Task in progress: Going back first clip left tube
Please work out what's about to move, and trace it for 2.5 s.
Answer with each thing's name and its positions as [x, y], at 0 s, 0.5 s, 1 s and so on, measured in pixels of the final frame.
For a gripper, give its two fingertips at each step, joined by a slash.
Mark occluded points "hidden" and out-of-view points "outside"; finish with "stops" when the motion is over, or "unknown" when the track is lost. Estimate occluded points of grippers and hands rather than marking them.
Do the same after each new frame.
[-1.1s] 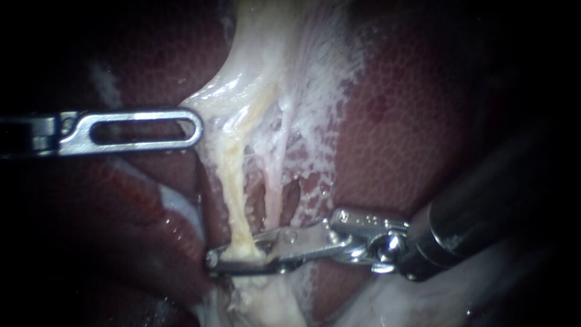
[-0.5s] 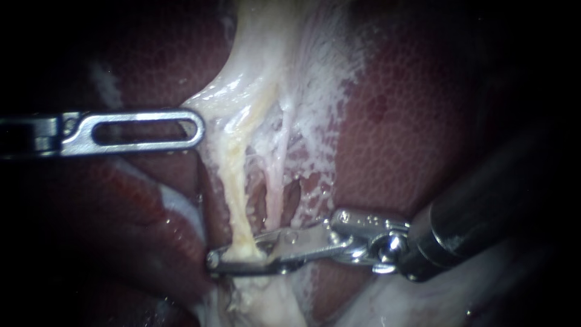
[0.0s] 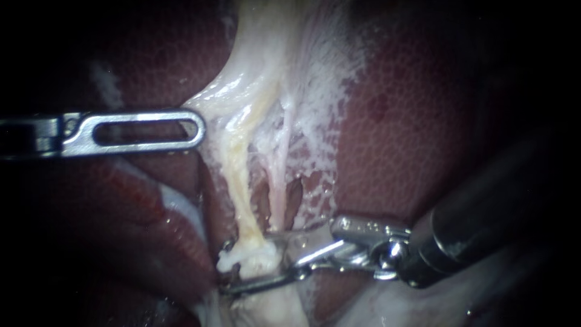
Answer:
white surgical clip: [246, 253] [246, 249] [248, 248] [256, 250] [259, 251] [261, 252]
pale gallbladder neck with duct: [249, 98] [249, 98] [251, 101] [259, 105] [263, 108] [265, 110]
left gripper: [206, 128]/[202, 132] [206, 128]/[202, 132] [212, 134]/[207, 138] [228, 150]/[223, 154] [239, 161]/[233, 164] [249, 166]/[244, 169]
right gripper: [224, 246]/[221, 290] [235, 238]/[233, 292] [271, 216]/[273, 275] [336, 184]/[338, 249] [373, 150]/[375, 222] [375, 143]/[378, 215]

